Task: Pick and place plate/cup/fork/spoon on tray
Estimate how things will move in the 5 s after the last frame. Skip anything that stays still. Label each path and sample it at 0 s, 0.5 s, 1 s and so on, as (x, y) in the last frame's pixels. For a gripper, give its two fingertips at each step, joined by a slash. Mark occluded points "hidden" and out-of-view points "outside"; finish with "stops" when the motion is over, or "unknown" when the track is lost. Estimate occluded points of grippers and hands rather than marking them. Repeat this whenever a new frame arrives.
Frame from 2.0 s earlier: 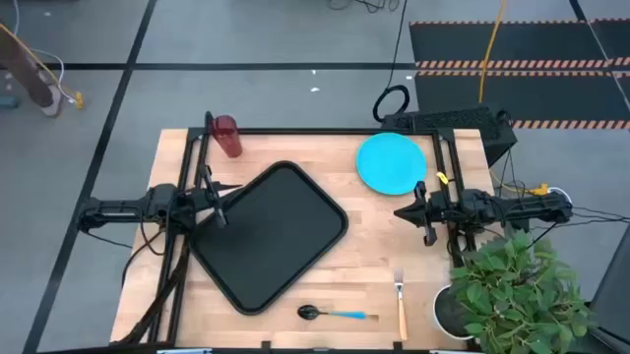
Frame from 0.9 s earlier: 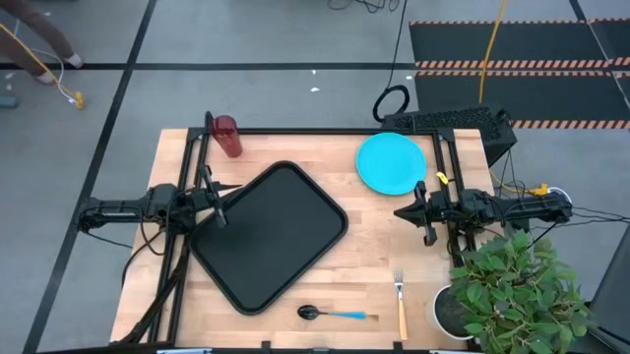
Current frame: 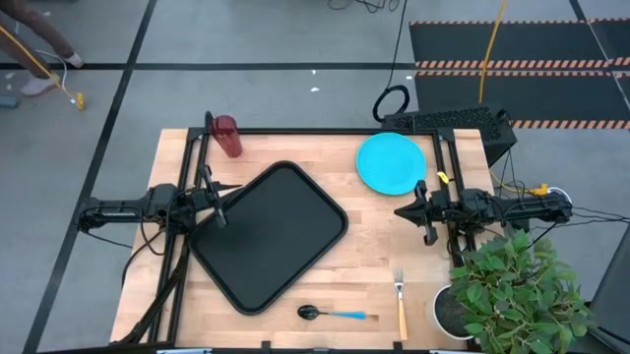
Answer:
turquoise plate: (391, 163) (391, 163) (391, 163) (391, 163) (391, 163) (391, 163) (391, 163) (391, 162) (391, 159) (392, 156) (378, 160)
robot's left gripper: (242, 186)/(243, 188) (229, 175)/(229, 177) (221, 160)/(222, 162) (236, 159)/(238, 161) (253, 157)/(254, 158) (252, 150)/(254, 151) stops
robot's right gripper: (394, 213)/(394, 213) (406, 181)/(407, 178) (365, 171)/(370, 160) (350, 173)/(354, 163) (390, 181)/(394, 172) (412, 172)/(420, 167) (397, 190)/(400, 181) (392, 196)/(393, 187) (393, 192)/(394, 182) (395, 183)/(396, 179) (389, 188)/(389, 188)

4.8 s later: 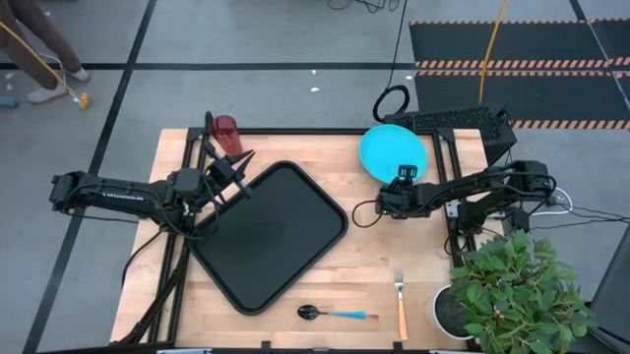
turquoise plate: (393, 154) (355, 169) (314, 208) (284, 233) (275, 234) (272, 233) (271, 234) (271, 234) (274, 234) (279, 233) (284, 233)
black tray: (269, 237) (269, 237) (269, 237) (269, 237) (269, 237) (269, 237) (269, 237) (269, 237) (273, 237) (278, 236) (283, 236)
robot's right gripper: (395, 182)/(395, 182) (369, 197)/(369, 196) (337, 232)/(337, 232) (308, 247)/(308, 247) (303, 243)/(303, 243) (301, 247)/(299, 245) (297, 246)/(292, 238) (318, 228)/(315, 219) (330, 199)/(333, 191) (333, 205)/(335, 197) (347, 212)/(350, 203)

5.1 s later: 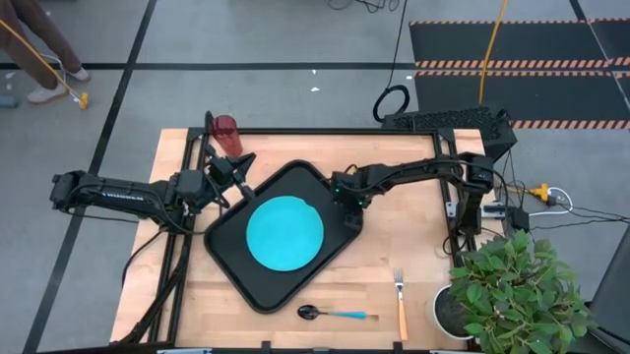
turquoise plate: (285, 233) (299, 230) (314, 226) (321, 227) (322, 230) (319, 232) (319, 232) (319, 232) (317, 227) (314, 228) (313, 231)
black tray: (283, 236) (297, 233) (311, 229) (317, 229) (319, 233) (316, 234) (317, 234) (317, 234) (316, 227) stops
spoon with blue handle: (331, 313) (334, 317) (336, 322) stops
robot's left gripper: (254, 154)/(256, 155) (253, 150)/(255, 152) (251, 146)/(252, 147) (250, 145)/(252, 146) (253, 150)/(255, 152) (257, 164)/(258, 166) (256, 169)/(257, 171) (256, 165)/(257, 167) (257, 158)/(258, 160) (258, 162)/(259, 163) (259, 168)/(260, 170)
robot's right gripper: (353, 214)/(355, 205) (378, 204)/(380, 198) (380, 191)/(381, 190) (381, 196)/(381, 196) (387, 206)/(387, 206) (386, 212)/(387, 212) (373, 198)/(382, 195) (365, 196)/(373, 191) (381, 204)/(383, 203) (377, 215)/(380, 215) (379, 231)/(381, 231)

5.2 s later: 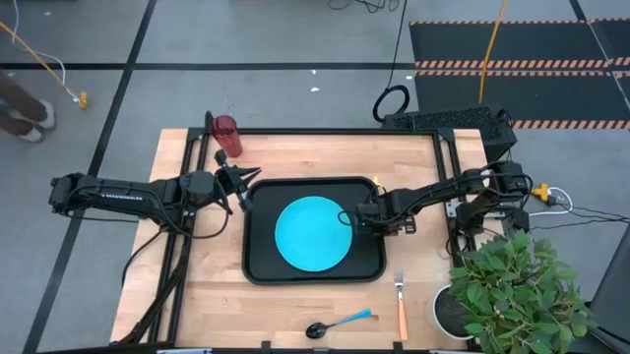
robot's left gripper: (260, 168)/(261, 170) (260, 169)/(261, 170) (259, 169)/(260, 171) (257, 165)/(258, 167) (251, 139)/(256, 147) (237, 129)/(244, 142) (213, 133)/(219, 144) (218, 138)/(222, 150) (222, 140)/(226, 150) (219, 140)/(219, 141) (241, 160)/(241, 160)
robot's right gripper: (379, 232)/(382, 232) (377, 229)/(385, 228) (353, 199)/(361, 196) (319, 195)/(324, 186) (325, 172)/(330, 163) (333, 155)/(337, 145) (330, 179)/(333, 170) (332, 175)/(335, 165) (335, 179)/(338, 170) stops

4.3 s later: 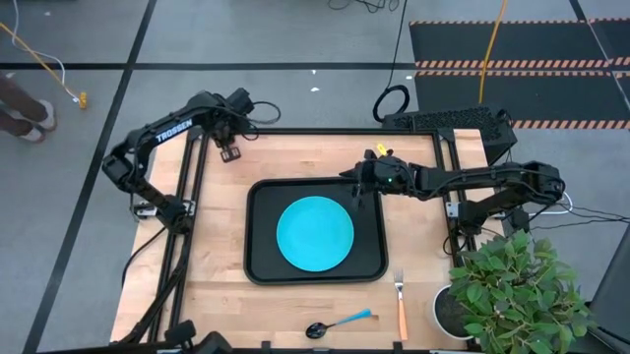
red translucent cup: (223, 131) hidden hidden hidden (264, 187) stops
robot's left gripper: (222, 141)/(222, 142) (231, 149)/(231, 150) (250, 177)/(251, 178) (258, 195)/(258, 196) (263, 194)/(263, 197) (259, 188)/(259, 195) (258, 188)/(259, 198) (261, 190)/(262, 201) (267, 233)/(268, 245) (263, 264)/(263, 275) (259, 285)/(259, 296)
robot's right gripper: (336, 182)/(339, 173) (337, 181)/(340, 171) (337, 179)/(340, 170) (337, 179)/(340, 170) (337, 180)/(340, 170) (338, 180)/(341, 171) (338, 181)/(341, 171) (338, 181)/(341, 172) (347, 176)/(351, 167) (347, 182)/(350, 174) (347, 184)/(351, 175)

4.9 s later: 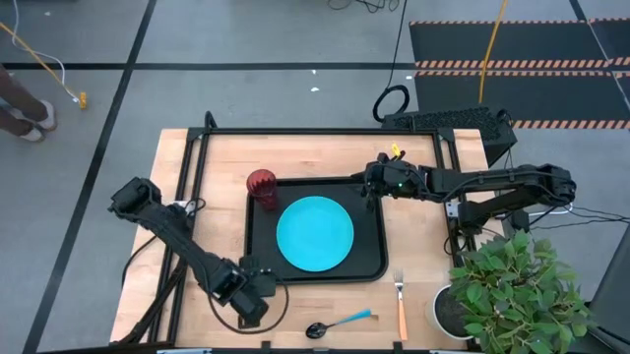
robot's left gripper: (262, 287)/(261, 298) (269, 297)/(266, 309) (265, 286)/(263, 297) (264, 284)/(262, 294) (262, 269)/(259, 280) (280, 224)/(282, 236) (287, 206)/(291, 218) (288, 207)/(292, 220) (288, 213)/(291, 226) stops
robot's right gripper: (347, 183)/(351, 175) (347, 186)/(350, 177) (347, 186)/(350, 177) (347, 186)/(350, 177) (346, 190)/(348, 181) (338, 196)/(339, 185) (355, 189)/(360, 181) (351, 209)/(354, 201) (351, 213)/(355, 205) (354, 211)/(359, 203) (350, 219)/(354, 211)

